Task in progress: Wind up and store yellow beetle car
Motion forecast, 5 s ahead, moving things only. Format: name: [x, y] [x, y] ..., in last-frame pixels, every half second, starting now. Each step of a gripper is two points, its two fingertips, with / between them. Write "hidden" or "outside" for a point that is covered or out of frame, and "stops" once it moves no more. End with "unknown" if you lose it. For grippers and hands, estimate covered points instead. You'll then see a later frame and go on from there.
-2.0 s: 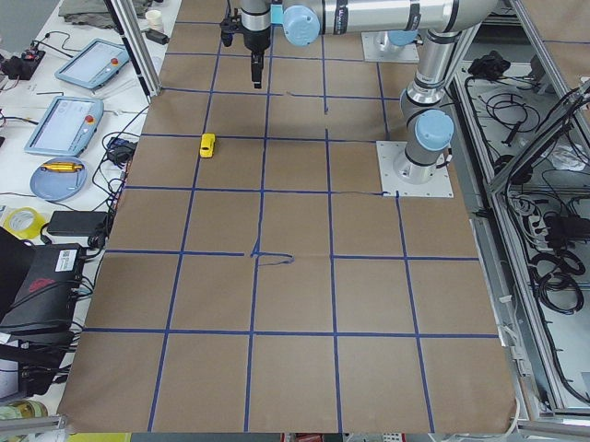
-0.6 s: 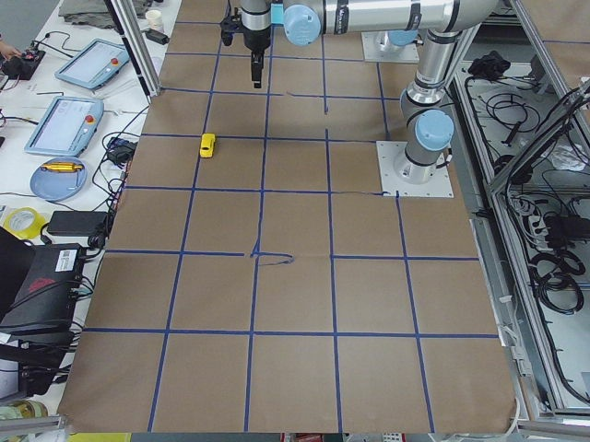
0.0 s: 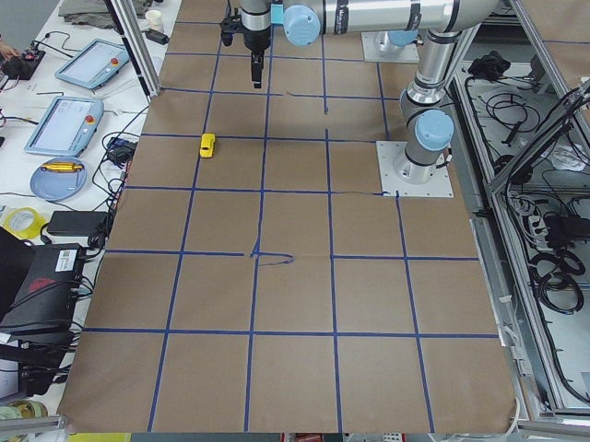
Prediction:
robot's left gripper: [258, 88]/[260, 69] [258, 88]/[260, 69] [258, 88]/[260, 69] [258, 89]/[260, 69] [247, 92]/[254, 73] [220, 113]/[239, 100] [198, 128]/[222, 127] [196, 138]/[219, 141] [197, 139]/[219, 142] [199, 141]/[218, 142] [203, 142]/[215, 143]

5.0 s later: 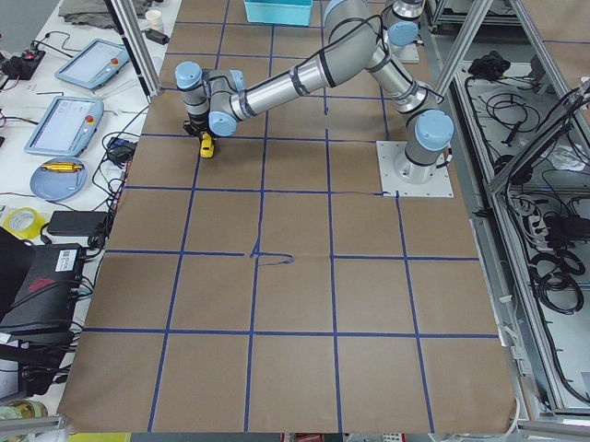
yellow beetle toy car: [207, 145] [207, 145] [206, 147] [206, 149] [206, 152] [204, 157] [203, 162] [203, 166] [202, 171] [201, 175] hidden
robot's left gripper: [202, 142]/[215, 143] [203, 143]/[214, 143] [203, 144]/[214, 145] [203, 147]/[214, 148] [202, 150]/[213, 150] [201, 154]/[212, 154] [200, 159]/[211, 159] [199, 164]/[210, 165] [198, 169]/[209, 170] [198, 172]/[209, 172] [192, 171]/[215, 172]

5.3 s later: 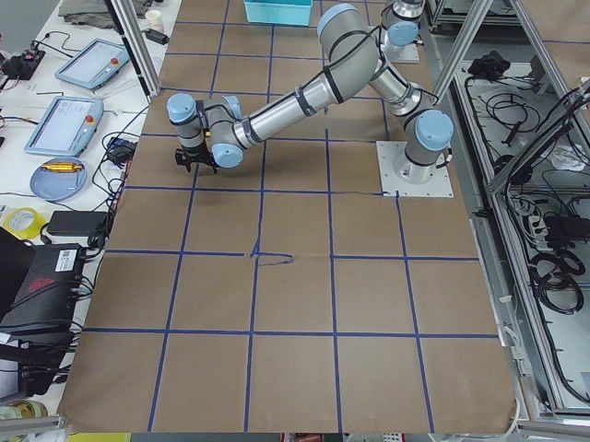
yellow beetle toy car: hidden hidden [219, 40] hidden hidden hidden [221, 14] stops
robot's left gripper: [192, 170]/[215, 171] [190, 164]/[215, 164] [195, 142]/[218, 134] [205, 121]/[219, 105] [237, 94]/[245, 75] [263, 75]/[269, 57] [270, 69]/[276, 52] stops

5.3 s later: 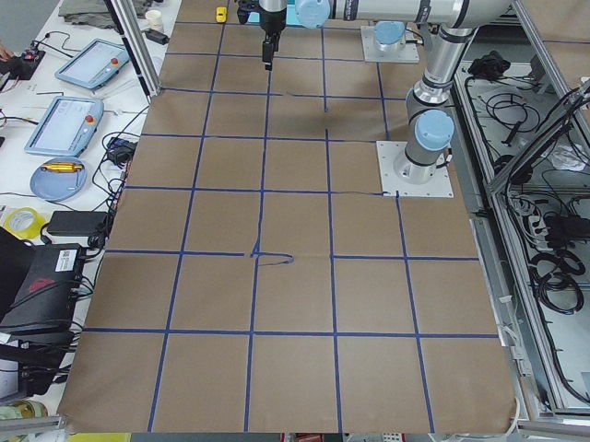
robot's right gripper: [236, 2]/outside [233, 6]/outside [232, 10]/[217, 2] [231, 16]/[216, 8] [230, 17]/[219, 11] [228, 14]/[220, 9] [223, 5]/[215, 1] outside outside outside outside

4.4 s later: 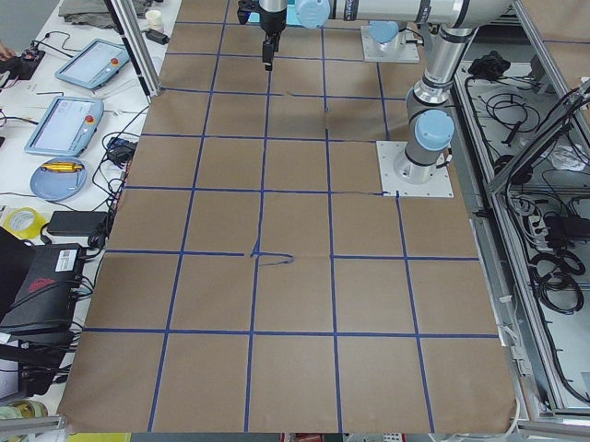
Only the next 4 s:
robot's right gripper: outside outside [283, 3]/[275, 3] [286, 1]/[272, 0] outside outside outside outside outside

